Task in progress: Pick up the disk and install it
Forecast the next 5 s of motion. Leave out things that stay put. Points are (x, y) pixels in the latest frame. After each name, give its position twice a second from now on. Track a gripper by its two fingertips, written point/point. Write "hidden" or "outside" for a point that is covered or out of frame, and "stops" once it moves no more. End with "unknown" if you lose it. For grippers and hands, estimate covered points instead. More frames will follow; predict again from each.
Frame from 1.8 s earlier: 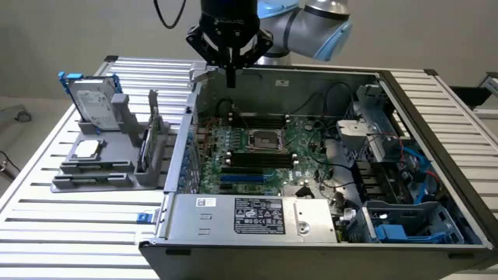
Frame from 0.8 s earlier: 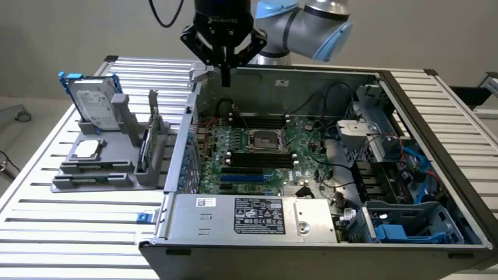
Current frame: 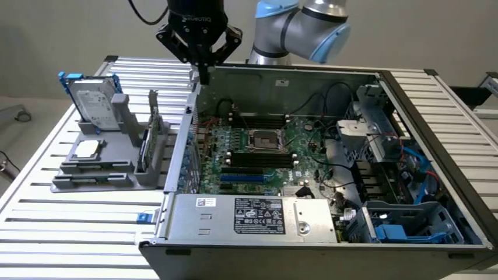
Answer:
gripper: (206, 84)/(206, 84) (194, 84)/(194, 84) (182, 83)/(181, 83) (170, 80)/(170, 80) (158, 78)/(158, 78) (147, 75)/(146, 75) (135, 73)/(135, 73) (124, 71)/(124, 71) (113, 69)/(113, 69) (103, 67)/(103, 67) (93, 65)/(92, 65)

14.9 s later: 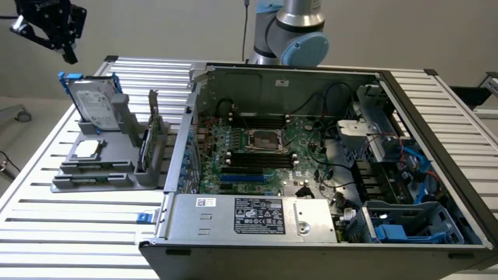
gripper: (73, 64)/(73, 65) (73, 65)/(73, 65) (72, 65)/(72, 65) (72, 65)/(72, 65) (72, 65)/(72, 65) (72, 65)/(71, 66) (71, 66)/(71, 66) (70, 66)/(70, 66) (71, 63)/(68, 69) (72, 63)/(66, 74) (73, 66)/(67, 77)

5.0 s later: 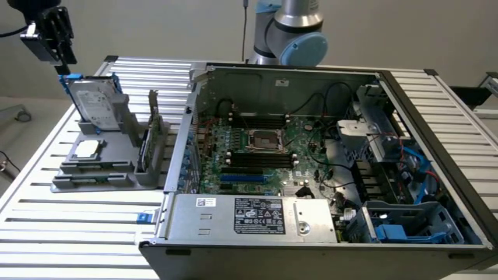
gripper: (73, 66)/(67, 77) (76, 68)/(71, 79) (77, 71)/(72, 81) (78, 75)/(74, 85) (80, 79)/(75, 89) (81, 82)/(76, 93) (83, 86)/(78, 97) (85, 89)/(81, 100) stops

